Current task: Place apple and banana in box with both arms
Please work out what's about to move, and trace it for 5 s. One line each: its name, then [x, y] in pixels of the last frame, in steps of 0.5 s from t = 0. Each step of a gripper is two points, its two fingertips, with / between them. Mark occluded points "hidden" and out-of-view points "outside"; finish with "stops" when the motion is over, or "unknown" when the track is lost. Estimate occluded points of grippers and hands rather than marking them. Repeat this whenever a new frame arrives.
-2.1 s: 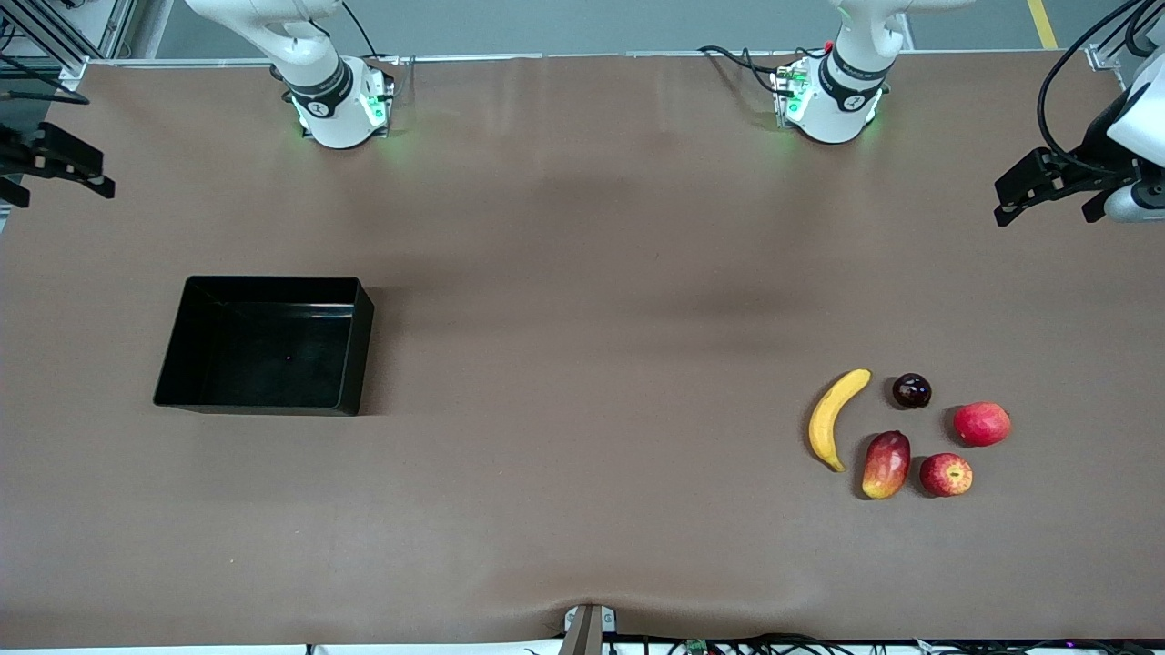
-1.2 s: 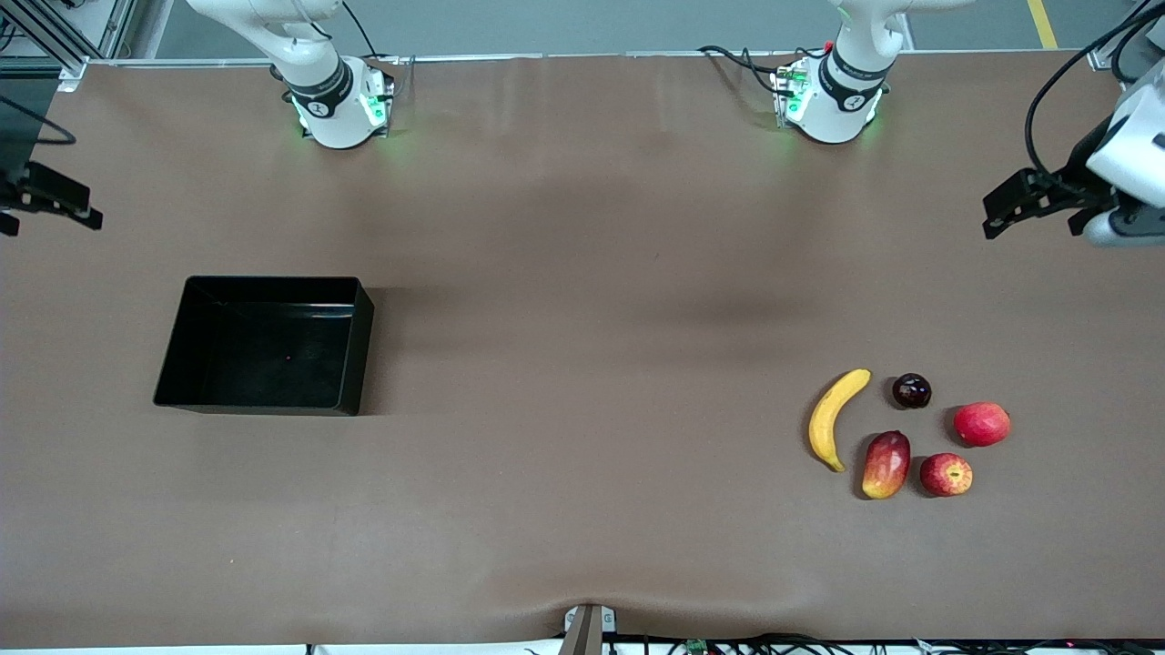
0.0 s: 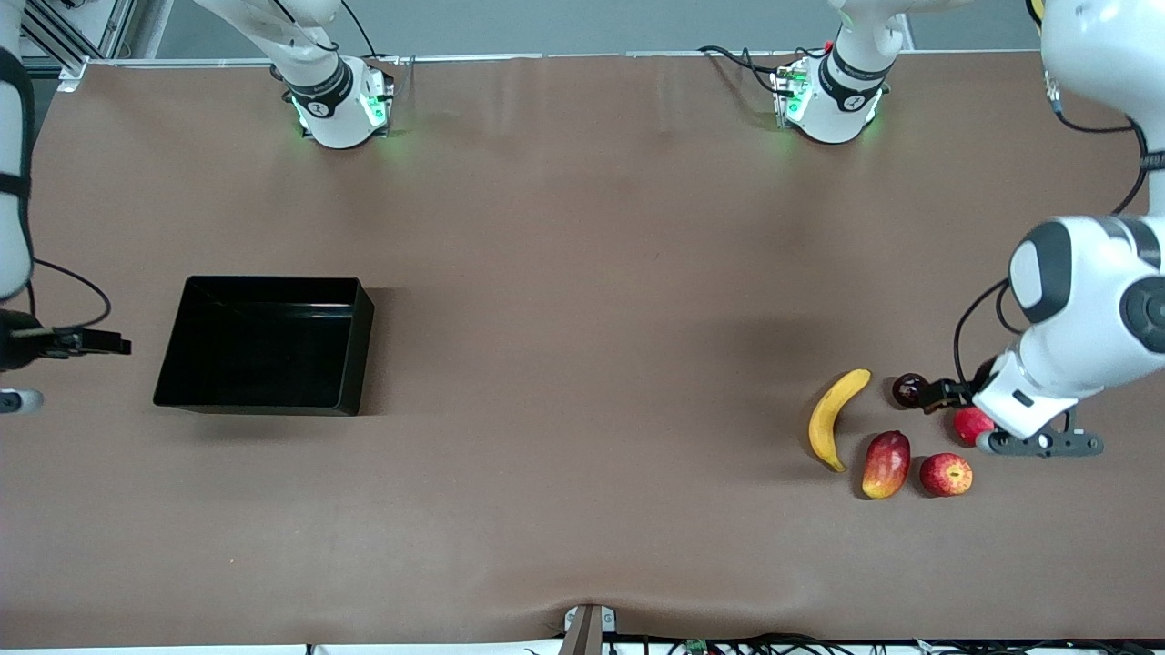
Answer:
black box: [264, 346] [264, 346] [264, 345] [266, 333] [281, 335] [363, 336] [468, 334] [558, 329] [605, 325] [617, 327] [617, 327]
red-yellow apple: [947, 475] [947, 475] [947, 475] [945, 475] [954, 484] [972, 464] [957, 418] [882, 372] [786, 341] [709, 325] [668, 317]
robot's left gripper: [928, 410]/[989, 411] [935, 452]/[994, 462] [937, 469]/[995, 483] [927, 467]/[973, 479] [938, 477]/[978, 488] [961, 461]/[1006, 475] [944, 405]/[991, 419] [867, 356]/[913, 365] [765, 332]/[808, 336] [686, 313]/[724, 315] [648, 312]/[683, 313]
robot's right gripper: [67, 348]/[125, 345] [109, 359]/[160, 357] [150, 352]/[180, 350] [173, 349]/[175, 349] [183, 344]/[186, 344] [259, 346]/[261, 346] [369, 340]/[372, 341] [474, 326]/[477, 326] [525, 326]/[527, 326] [494, 331]/[529, 335] [357, 349]/[405, 363]

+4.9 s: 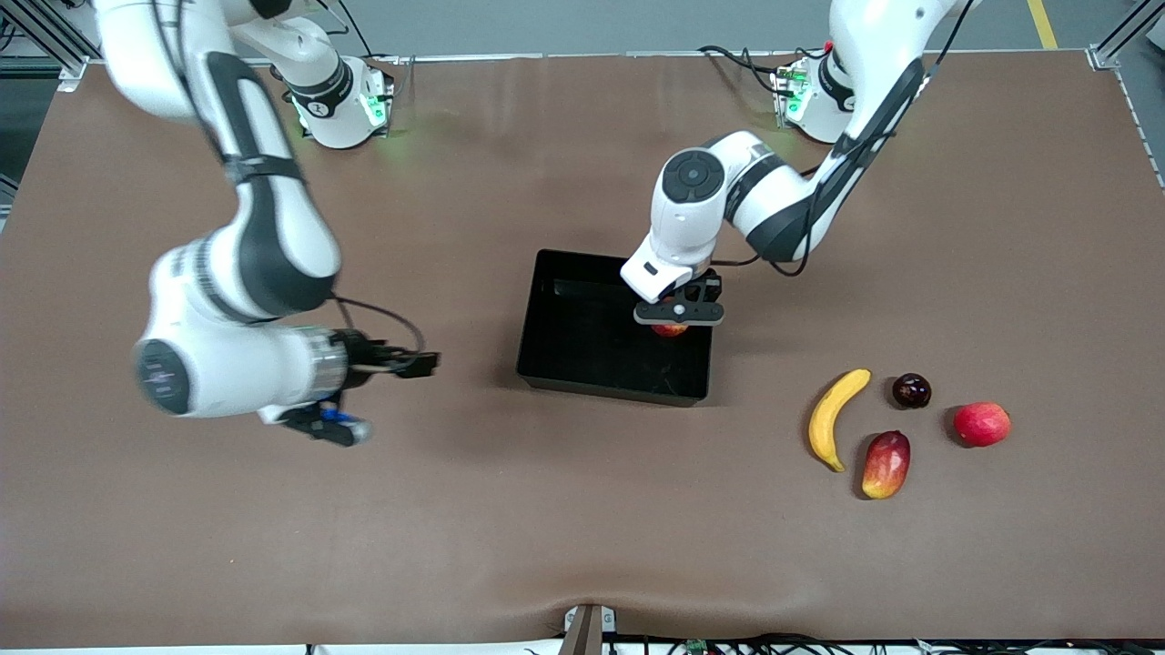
yellow banana: [832, 418] [832, 418] [832, 418] [832, 418] [832, 418] [832, 418] [832, 418] [832, 418] [829, 427] [764, 395] [650, 344]
robot's left gripper: [651, 310]/[687, 310] [637, 312]/[670, 314] [635, 314]/[670, 315] [642, 330]/[693, 327] [730, 360]/[788, 361] [805, 380]/[860, 395] [818, 398]/[866, 419] [815, 400]/[848, 415] [820, 412]/[838, 421] [750, 379]/[770, 387] [627, 325]/[646, 332]
robot's right gripper: [385, 346]/[434, 358] [245, 351]/[291, 368] [113, 306]/[180, 314] [65, 219]/[142, 223] [37, 215]/[114, 205] [15, 210]/[95, 201] stops

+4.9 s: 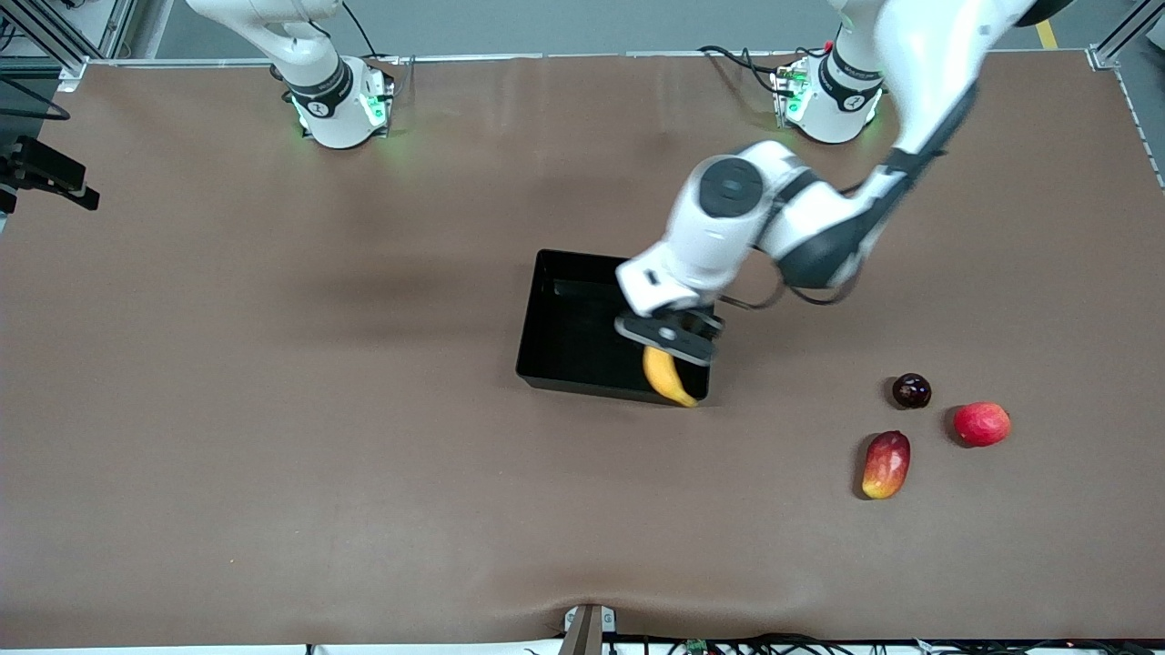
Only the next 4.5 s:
yellow banana: [666, 351] [595, 322] stops
robot's left gripper: [652, 335]/[671, 343] [579, 310]/[596, 316] [575, 314]/[591, 319] [578, 321]/[594, 326] [571, 330]/[606, 337] [653, 346]/[711, 343] [778, 361]/[847, 351] [855, 340]/[931, 330] [923, 283]/[1001, 278] [937, 247]/[1014, 244]

